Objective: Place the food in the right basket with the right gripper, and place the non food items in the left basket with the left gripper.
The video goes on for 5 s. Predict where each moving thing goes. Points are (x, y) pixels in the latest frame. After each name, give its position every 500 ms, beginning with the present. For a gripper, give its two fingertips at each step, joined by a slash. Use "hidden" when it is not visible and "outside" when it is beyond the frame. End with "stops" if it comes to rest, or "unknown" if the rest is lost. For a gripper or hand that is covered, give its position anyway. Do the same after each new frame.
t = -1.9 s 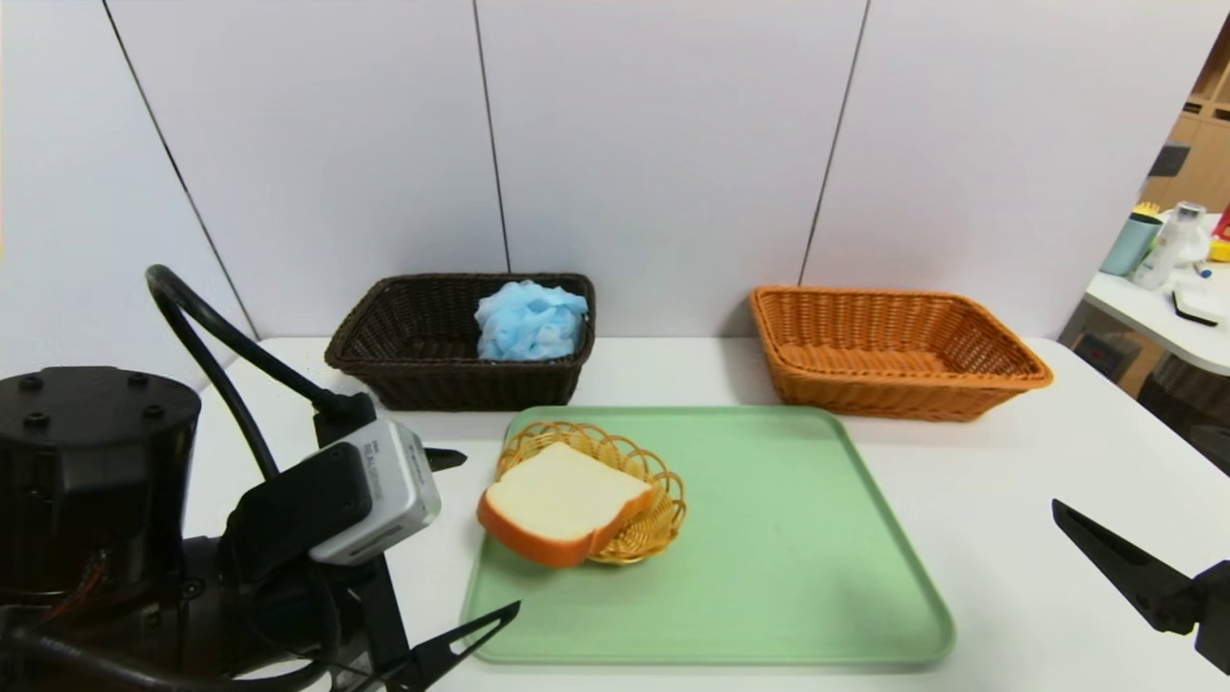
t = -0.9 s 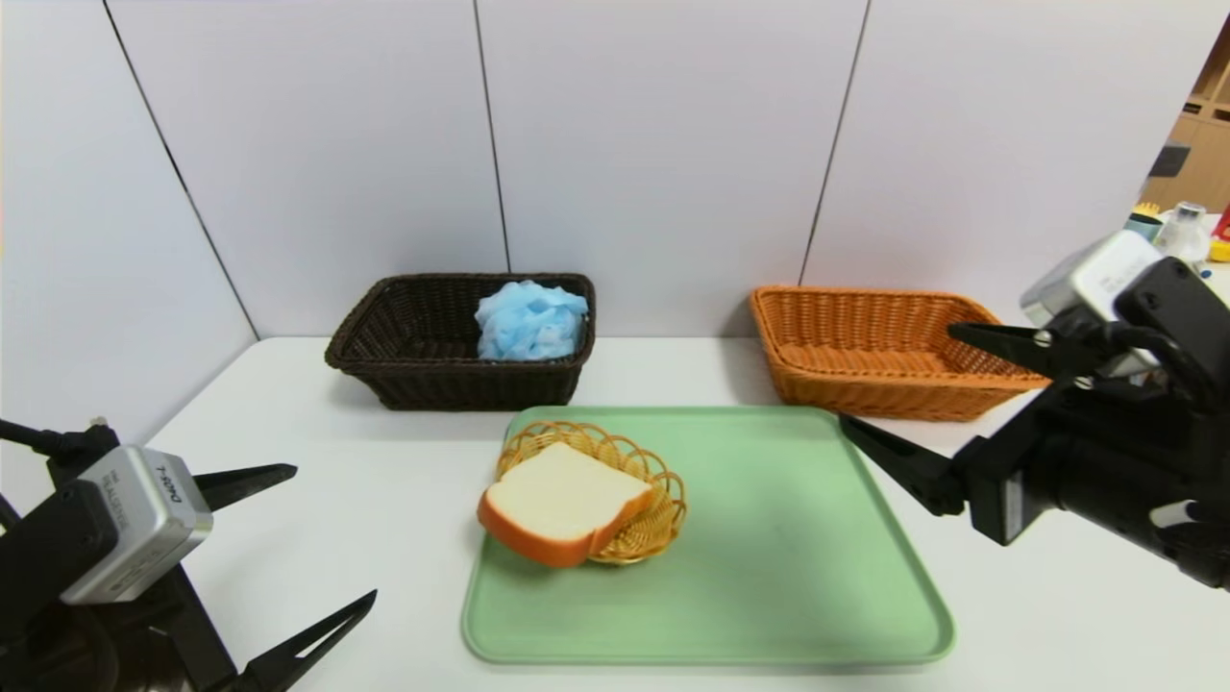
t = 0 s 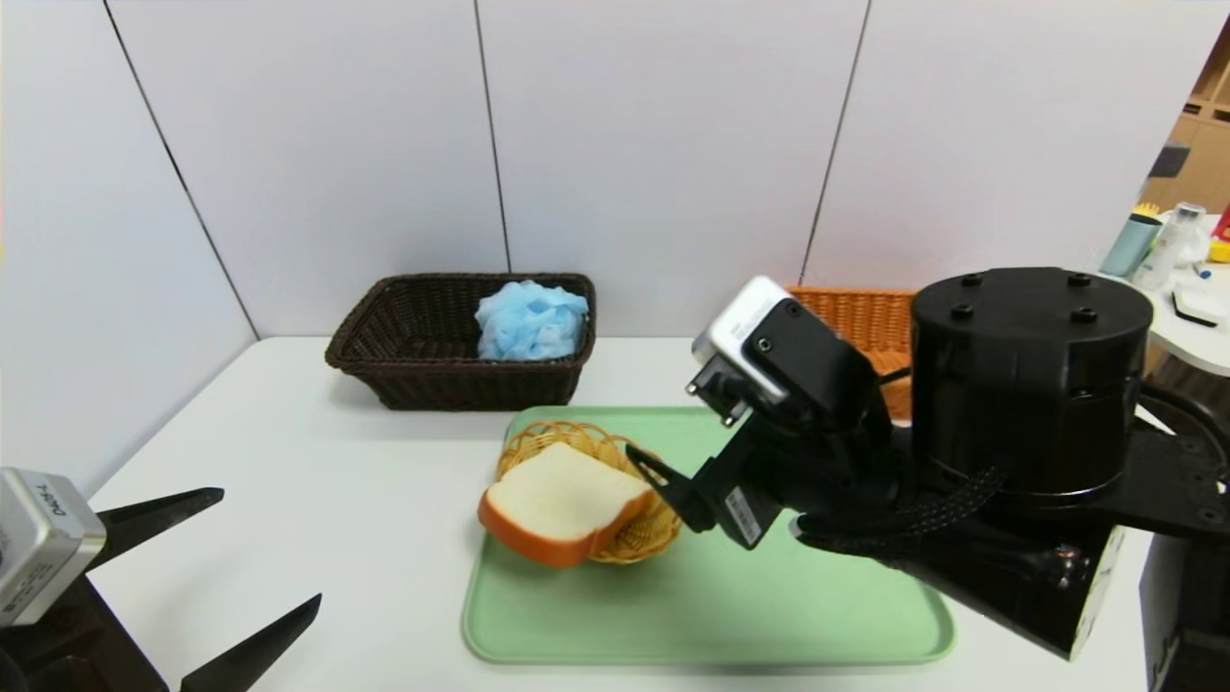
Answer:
robot's right gripper: (633, 443)/(722, 345) (543, 488)/(629, 370) (519, 544)/(601, 408) (527, 595)/(602, 447) (544, 633)/(606, 477) (541, 631)/(597, 475) (518, 620)/(572, 474) (514, 594)/(565, 465) (516, 594)/(565, 468) (519, 556)/(558, 465) (537, 508)/(538, 504)

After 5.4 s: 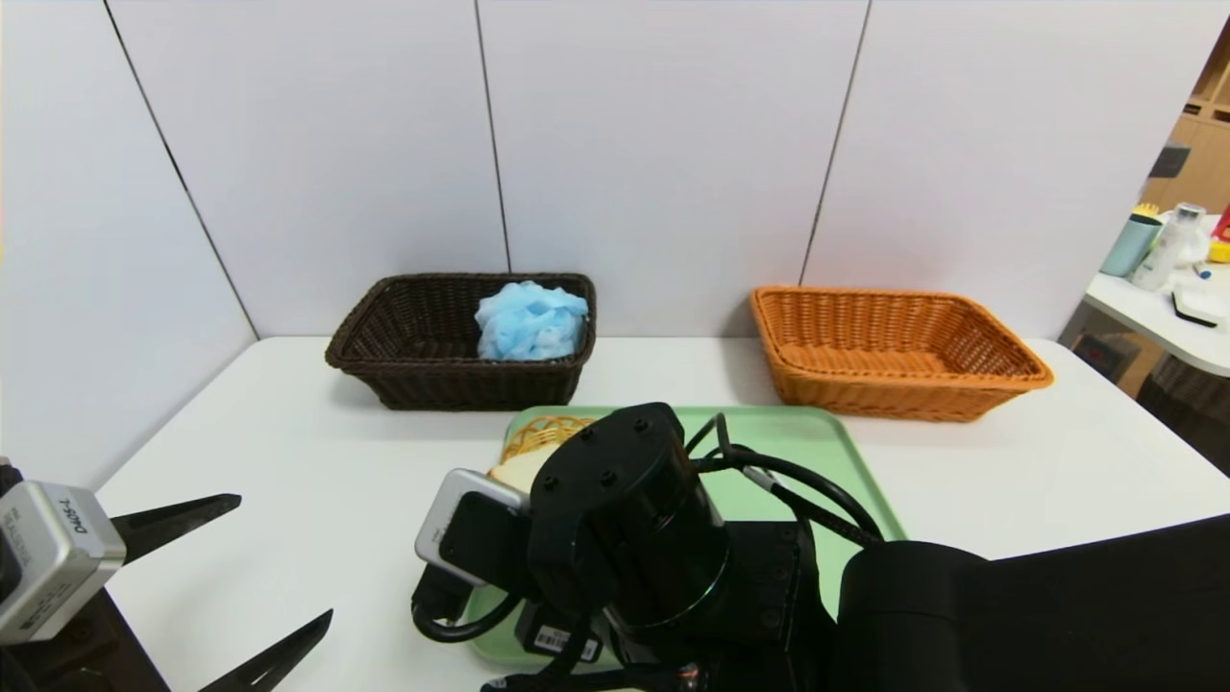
slice of white bread: (559, 496) (554, 468) (555, 433) (599, 349) (642, 264) (719, 198) (834, 151) (913, 129) (950, 132) (948, 181) (942, 211)
robot's left gripper: (240, 506)/(327, 611) (243, 509)/(330, 615) (247, 510)/(332, 616) (252, 511)/(336, 617) (257, 513)/(340, 618) (261, 518)/(343, 623) (264, 519)/(345, 623) (265, 527)/(345, 631) stops
robot's right gripper: (534, 506)/(535, 502) (527, 471)/(529, 468) (529, 441)/(531, 437) (557, 352)/(559, 349) (600, 258)/(603, 255) (718, 162)/(721, 159) (834, 110)/(837, 108) (921, 100)/(924, 99) (949, 101)/(953, 100) (941, 152)/(944, 151) (934, 181)/(937, 180)

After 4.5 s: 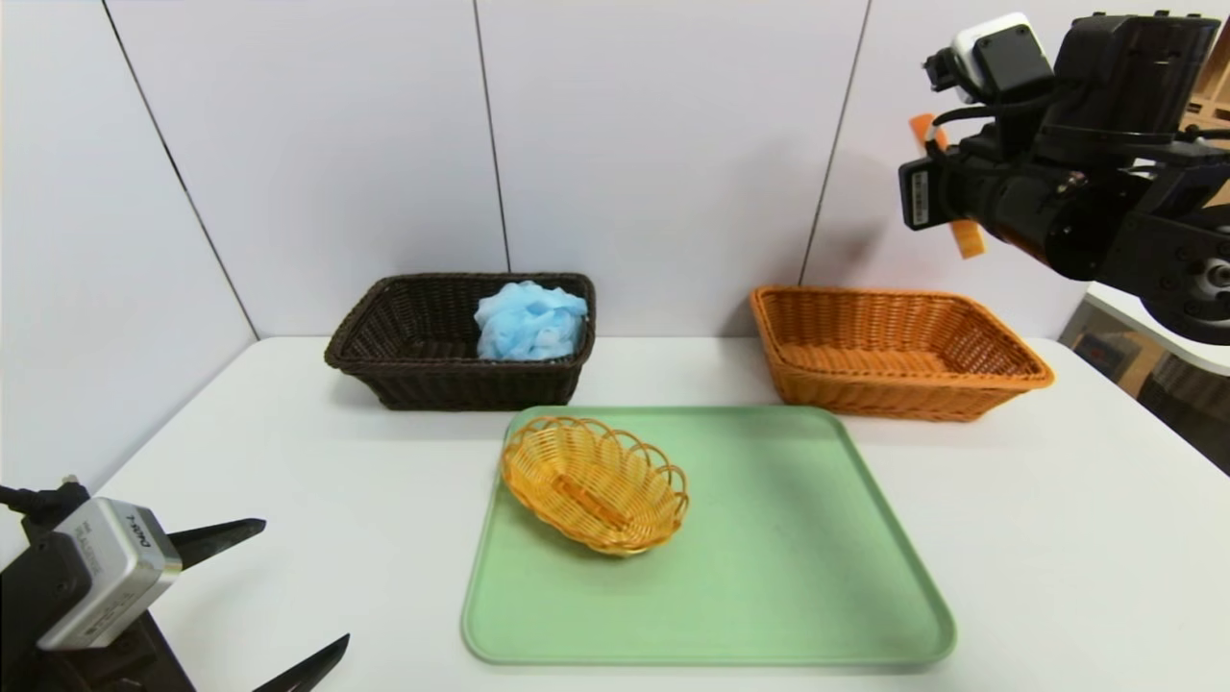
slice of white bread: (947, 185) (942, 213) (922, 235) (906, 260) (884, 292) (872, 316) (858, 330) (836, 346) stops
robot's left gripper: (265, 531)/(345, 635) (264, 530)/(344, 636) (264, 531)/(344, 636) (265, 538)/(344, 644) (265, 545)/(344, 651) (265, 549)/(343, 655) (266, 553)/(343, 659) (266, 551)/(344, 658) (264, 548)/(343, 653) (234, 536)/(322, 634) (155, 541)/(264, 621)
robot's right gripper: (940, 156)/(943, 155) (934, 182)/(937, 181) (920, 195)/(923, 195) (900, 221)/(903, 221) (876, 258)/(879, 258) (864, 287)/(867, 287) (844, 297)/(873, 294) (826, 298)/(895, 290) (850, 258)/(943, 243) (925, 241)/(1045, 223) (1037, 281)/(1190, 265)

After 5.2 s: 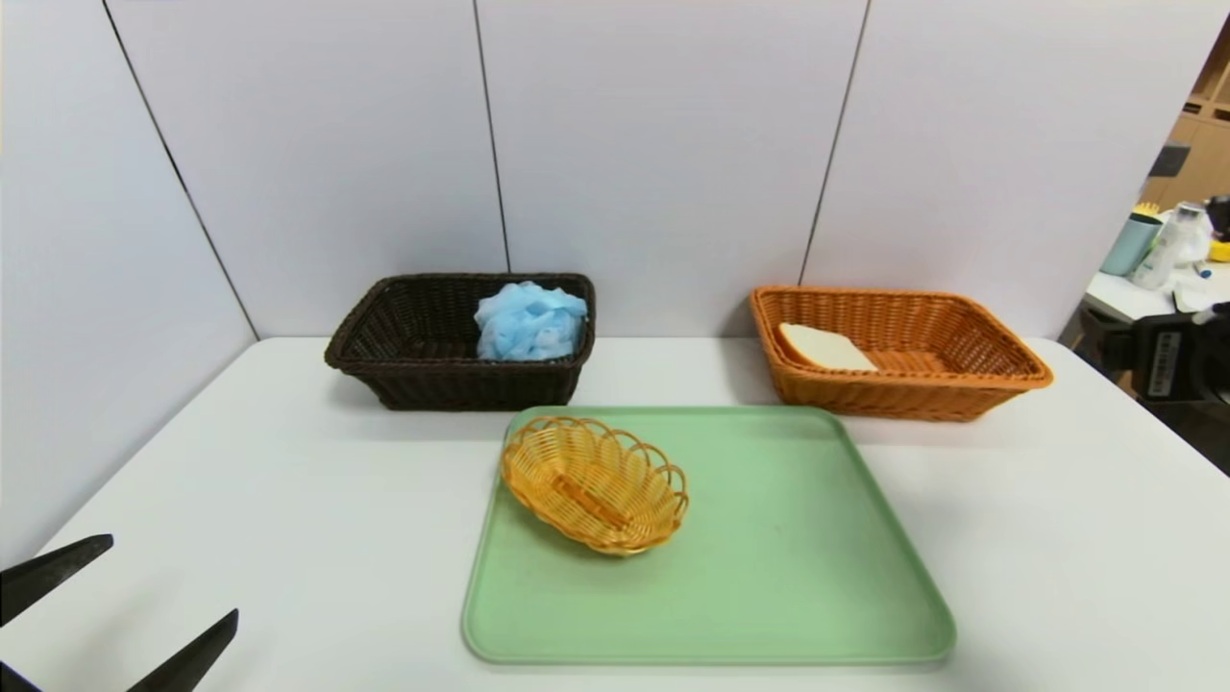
robot's left gripper: (117, 547)/(235, 612) (46, 566)/(178, 618) outside/(102, 623) outside/(74, 648) outside/(104, 686) (6, 664)/outside (12, 684)/outside (13, 690)/outside outside outside outside
robot's right gripper: (1093, 311)/outside outside outside outside outside outside outside outside outside outside outside

